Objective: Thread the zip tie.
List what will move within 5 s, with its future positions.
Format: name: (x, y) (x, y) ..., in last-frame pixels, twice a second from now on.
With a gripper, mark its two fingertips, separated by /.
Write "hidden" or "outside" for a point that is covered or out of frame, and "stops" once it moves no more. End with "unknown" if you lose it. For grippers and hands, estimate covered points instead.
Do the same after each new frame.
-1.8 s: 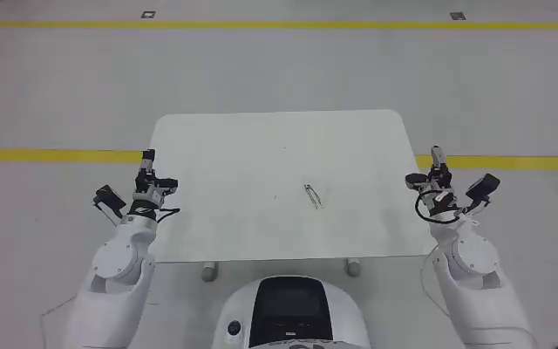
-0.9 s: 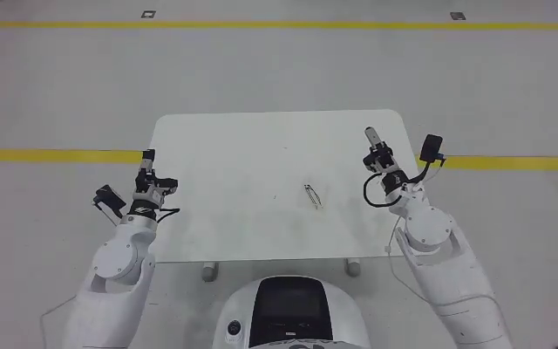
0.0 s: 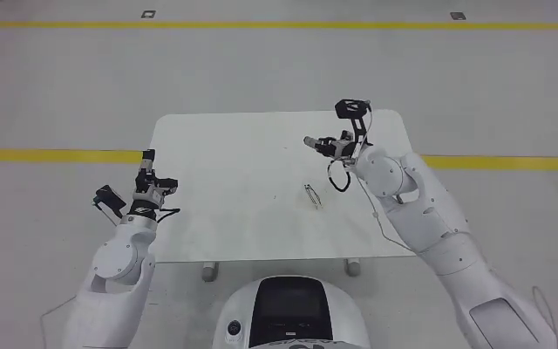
robot's right gripper: (302, 140)/(342, 140) (300, 159)/(340, 148) (295, 179)/(334, 161) (287, 197)/(326, 180) (284, 196)/(323, 181) (286, 194)/(324, 179) (288, 197)/(325, 181) (288, 195)/(326, 177) (295, 194)/(322, 181) (309, 191)/(310, 191) (309, 195)/(314, 193)

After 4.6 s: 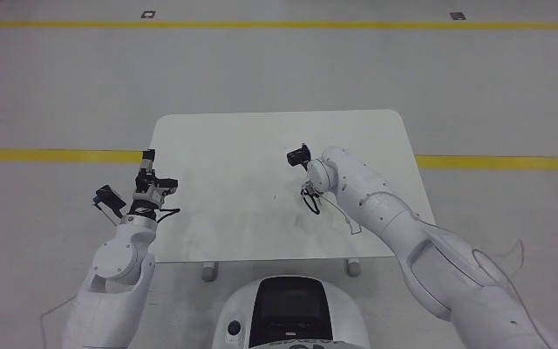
black zip tie: (310, 196) (310, 196) (310, 196) (310, 196) (310, 195) (310, 194) (307, 191) (305, 188) (296, 182) (279, 168) (277, 159)
robot's right gripper: (309, 192)/(310, 191) (308, 196)/(315, 193) (309, 197)/(312, 195) (310, 198)/(310, 198) (309, 195)/(310, 195) (309, 191)/(310, 191) (311, 193)/(311, 193) (302, 188)/(303, 188) (294, 182)/(294, 182) (277, 166)/(278, 166) (276, 157)/(276, 157)

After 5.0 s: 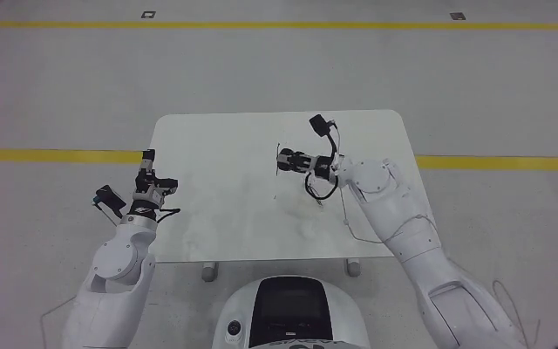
black zip tie: (277, 159) (274, 156) (277, 150) (281, 145) (280, 146) (276, 149) (271, 154) (267, 158) (266, 160) stops
robot's left gripper: (169, 181)/(148, 151) (169, 181)/(148, 151) (183, 182)/(167, 151) (197, 179)/(188, 151) (222, 171)/(217, 153) (240, 178)/(229, 159) (247, 176)/(235, 156) (251, 177)/(238, 157) (254, 180)/(238, 159) (255, 172)/(252, 166) (256, 173)/(254, 168)
robot's right gripper: (276, 157)/(276, 157) (270, 156)/(271, 156) (278, 146)/(278, 145) (279, 145)/(279, 145) (279, 144)/(279, 144) (275, 148)/(275, 148) (270, 153)/(270, 153) (266, 157)/(266, 157) stops

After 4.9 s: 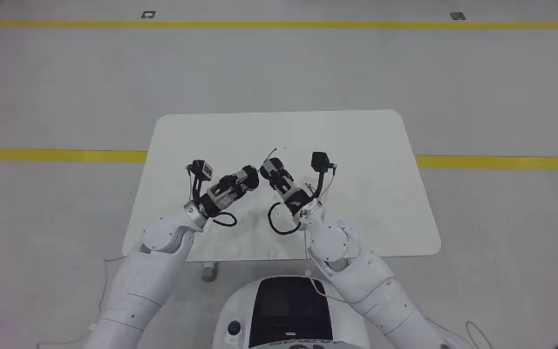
black zip tie: (263, 162) (262, 162) (260, 163) (256, 167) (249, 173) (237, 182) (237, 187) (242, 189) (247, 190) stops
robot's left gripper: (256, 172)/(253, 168) (257, 172)/(256, 171) (252, 171)/(252, 171) (247, 177)/(247, 176) (240, 189)/(240, 188) (228, 187)/(228, 187) (225, 193)/(225, 193) (232, 196)/(232, 196) stops
robot's right gripper: (264, 160)/(264, 160) (264, 160)/(264, 160) (261, 155)/(268, 161) (258, 154)/(276, 167) (274, 148)/(282, 173) (271, 155)/(278, 183) (280, 148)/(276, 191) (278, 149)/(271, 193) (267, 167)/(264, 188) (264, 176)/(263, 190) (263, 184)/(263, 185)

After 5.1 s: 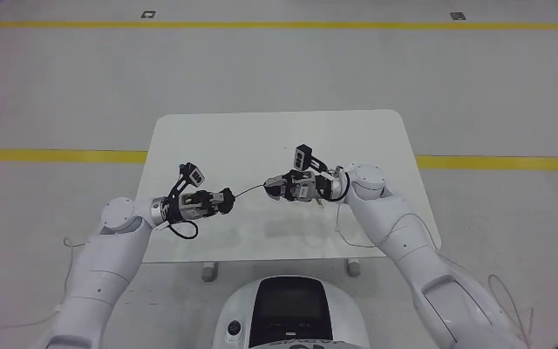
black zip tie: (248, 190) (250, 192) (252, 187) (245, 184) (240, 188) (238, 191) (237, 193) (237, 194) (235, 195) (231, 195) (227, 195)
robot's left gripper: (234, 198)/(234, 197) (236, 201)/(232, 194) (234, 210)/(220, 185) (242, 207)/(222, 181) (248, 204)/(227, 177) (249, 205)/(229, 179) (251, 199)/(240, 183) (250, 193)/(245, 186) (250, 192)/(248, 189) (248, 193)/(248, 193) (241, 191)/(240, 190)
robot's right gripper: (263, 184)/(263, 184) (264, 184)/(264, 184) (267, 179)/(267, 180) (261, 177)/(261, 178) (256, 179)/(256, 180) (253, 186)/(253, 186) (253, 188)/(253, 189) (253, 190)/(253, 191) (251, 191)/(251, 191) (253, 186)/(253, 191) (284, 155)/(269, 192)

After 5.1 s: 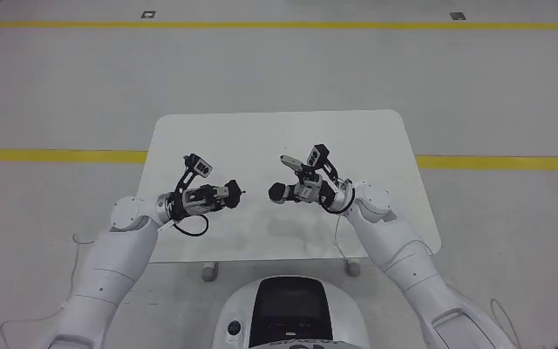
black zip tie: (227, 195) (221, 187) (216, 180) stops
robot's left gripper: (241, 191)/(240, 190) (237, 178)/(237, 178) (231, 174)/(231, 174) stops
robot's right gripper: (284, 154)/(269, 192) (284, 155)/(269, 192) (288, 155)/(288, 186) (281, 173)/(308, 186) (282, 175)/(320, 178) (283, 181)/(323, 179) (284, 190)/(324, 184) (286, 192)/(325, 185) (294, 190)/(323, 182) (305, 192)/(316, 189) (305, 192)/(315, 189)

